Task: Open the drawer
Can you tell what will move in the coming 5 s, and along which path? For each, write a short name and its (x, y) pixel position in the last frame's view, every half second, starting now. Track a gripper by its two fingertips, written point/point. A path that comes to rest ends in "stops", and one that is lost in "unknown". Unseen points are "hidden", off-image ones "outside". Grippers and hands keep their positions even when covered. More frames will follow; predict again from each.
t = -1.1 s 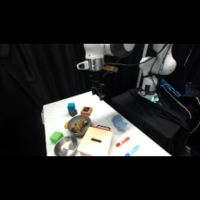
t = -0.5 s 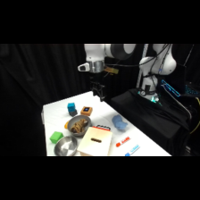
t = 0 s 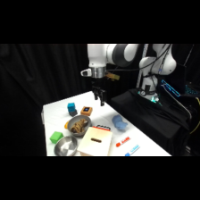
wooden drawer with red front and black handle: (99, 137) (99, 137) (99, 137) (99, 137) (99, 137) (99, 137) (99, 137) (99, 137) (100, 133) (100, 129) (101, 124)
black two-finger robot gripper: (96, 99)/(102, 106) (97, 106)/(102, 113) (98, 112)/(102, 119) (99, 115)/(103, 122) (100, 118)/(103, 126) (100, 121)/(104, 128) (101, 123)/(104, 129) (102, 124)/(105, 129) (102, 123)/(104, 125) (102, 119)/(103, 121) (101, 115)/(102, 116)

